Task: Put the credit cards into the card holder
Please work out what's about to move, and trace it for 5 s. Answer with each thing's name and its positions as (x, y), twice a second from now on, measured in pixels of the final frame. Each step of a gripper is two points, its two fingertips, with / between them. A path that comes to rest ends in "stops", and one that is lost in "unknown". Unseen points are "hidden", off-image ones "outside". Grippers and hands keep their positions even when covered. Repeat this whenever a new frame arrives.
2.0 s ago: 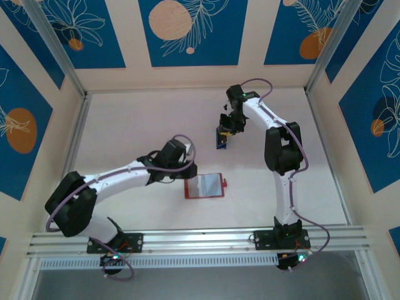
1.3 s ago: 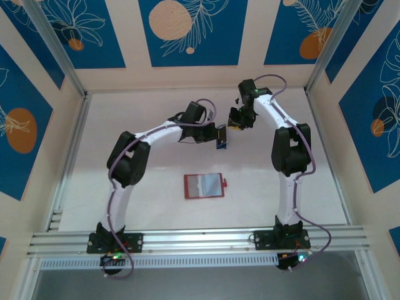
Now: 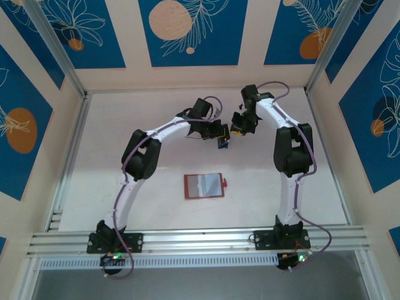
robot's right gripper: (233, 132)/(235, 133) (232, 130)/(235, 132) (234, 131)/(237, 132) (234, 130)/(238, 132) (232, 129)/(235, 131) (232, 132)/(235, 134) (230, 128)/(233, 130) (230, 129)/(233, 130) (230, 124)/(233, 126) (230, 126)/(233, 127) (230, 128)/(233, 130)

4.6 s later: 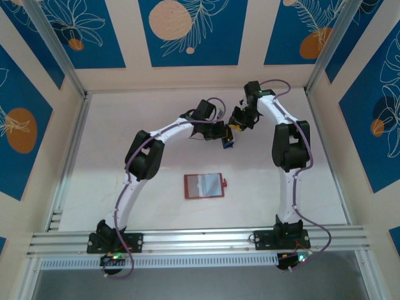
robot's right gripper: (230, 126)/(233, 128) (230, 128)/(233, 130) (230, 128)/(231, 129) (230, 128)/(231, 128) (233, 126)/(233, 126) (233, 126)/(234, 127) (234, 123)/(239, 125) (233, 128)/(237, 130) (232, 130)/(234, 131) (234, 129)/(235, 129) (245, 124)/(245, 124)

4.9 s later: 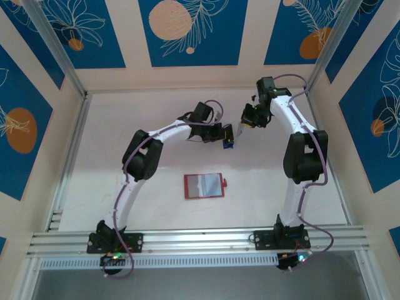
white patterned credit card: (240, 129) (229, 134) (209, 156) (205, 174) (205, 180) (204, 184) (204, 186) (205, 187) (205, 187) (202, 183) (200, 182)
robot's left gripper: (225, 138)/(225, 138) (216, 137)/(216, 137) (195, 177)/(195, 177) (190, 183)/(190, 183) stops
robot's right gripper: (244, 124)/(244, 124) (234, 130)/(234, 130) (216, 151)/(216, 151) (207, 167)/(208, 167) (210, 177)/(210, 177) (209, 180)/(209, 180) (210, 181)/(210, 181) (210, 183)/(211, 183) (211, 184)/(211, 184) (207, 179)/(207, 179) (205, 179)/(205, 179)

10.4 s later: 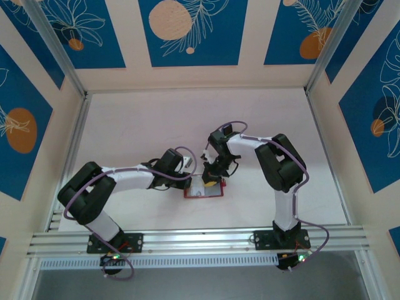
robot's left gripper: (189, 182)/(190, 182) (188, 182)/(188, 182) (187, 183)/(187, 183) (185, 185)/(186, 185) (182, 187)/(182, 187) stops
robot's right gripper: (205, 186)/(205, 186) (202, 185)/(202, 185) (203, 182)/(203, 182) (206, 184)/(206, 184) (206, 185)/(206, 185) (204, 185)/(204, 184) (199, 186)/(199, 186) (198, 189)/(198, 189) (203, 175)/(204, 176) (211, 188)/(218, 189) (209, 190)/(214, 191)

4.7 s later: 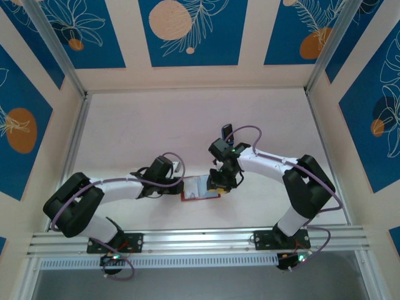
red card holder with clear sleeves: (201, 187) (201, 188) (200, 189) (197, 190) (194, 191) (193, 191) (193, 191) (193, 191) (194, 191) stops
white patterned credit card: (191, 188) (191, 188) (190, 189) (187, 190) (184, 192) (183, 192) (183, 192) (183, 191) stops
robot's left gripper: (183, 188)/(183, 188) (183, 188)/(183, 188) (183, 188)/(183, 188) (179, 190)/(179, 190) (170, 190)/(170, 190) (175, 189)/(175, 189) (176, 190)/(176, 190) (174, 189)/(174, 189) (179, 190)/(179, 190) stops
robot's right gripper: (211, 190)/(218, 191) (210, 191)/(212, 191) (196, 190)/(196, 190) (186, 189)/(191, 190) (191, 186)/(191, 186) (185, 192)/(186, 192) (188, 182)/(188, 182) (219, 149)/(223, 151) (237, 129)/(241, 132) (234, 126)/(237, 128) (230, 122)/(232, 124)

